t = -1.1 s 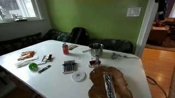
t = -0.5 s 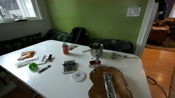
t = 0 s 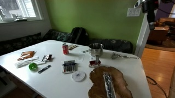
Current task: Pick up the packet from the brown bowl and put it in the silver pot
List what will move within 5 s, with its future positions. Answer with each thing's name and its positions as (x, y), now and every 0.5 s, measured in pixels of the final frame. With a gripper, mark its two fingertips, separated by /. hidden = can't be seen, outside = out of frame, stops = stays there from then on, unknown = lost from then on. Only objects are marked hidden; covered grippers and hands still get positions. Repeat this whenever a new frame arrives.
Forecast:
clear plastic packet with black contents: (109, 86) (109, 86) (109, 86) (109, 86) (109, 87) (110, 87) (111, 84) (109, 63) (108, 47) (109, 34) (107, 34)
gripper: (153, 30)/(153, 29) (146, 54)/(149, 59) (139, 60)/(139, 66) (123, 69)/(118, 76) (116, 76)/(109, 83) (114, 83)/(111, 86) (110, 81)/(110, 81) (109, 57)/(109, 57) (107, 43)/(107, 43) (110, 29)/(110, 29) (108, 29)/(107, 29)

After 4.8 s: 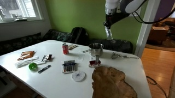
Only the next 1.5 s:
clear plastic packet with black contents: (109, 33) (104, 37) (100, 41) (96, 45)
gripper: (109, 28)/(109, 28) (103, 32)/(103, 32) (97, 34)/(97, 34) (97, 31)/(93, 34)

